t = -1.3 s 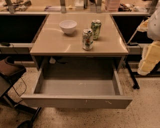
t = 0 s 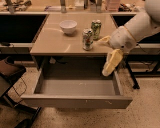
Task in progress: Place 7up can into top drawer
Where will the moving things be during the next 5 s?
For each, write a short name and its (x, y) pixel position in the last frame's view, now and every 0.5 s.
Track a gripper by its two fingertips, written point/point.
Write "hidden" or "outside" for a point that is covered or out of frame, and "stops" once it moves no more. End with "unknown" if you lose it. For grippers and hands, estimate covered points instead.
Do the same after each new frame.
robot gripper with yellow fingers: (106, 74)/(96, 43) (96, 69)/(88, 42) (95, 64)/(92, 40) (102, 57)/(107, 36) (105, 51)/(115, 32) (101, 50)/(111, 31) (90, 50)/(103, 35) (81, 49)/(95, 36) (80, 44)/(94, 32) (78, 47)/(91, 35) (78, 46)/(88, 36)

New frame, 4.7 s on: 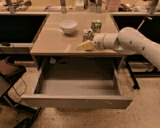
silver 7up can: (88, 39) (87, 40) (86, 40) (90, 40) (99, 53) (106, 66) (105, 73) (97, 74) (85, 76) (86, 77) (86, 78)
robot gripper with yellow fingers: (77, 48)/(90, 35) (79, 45)/(87, 37) (81, 43)/(84, 38) (84, 43)/(88, 38) (93, 57)/(97, 50) (100, 72)/(103, 63) (100, 79)/(103, 69) (92, 80)/(95, 70) (80, 81)/(84, 73) (82, 83)/(85, 74) (83, 83)/(87, 75)

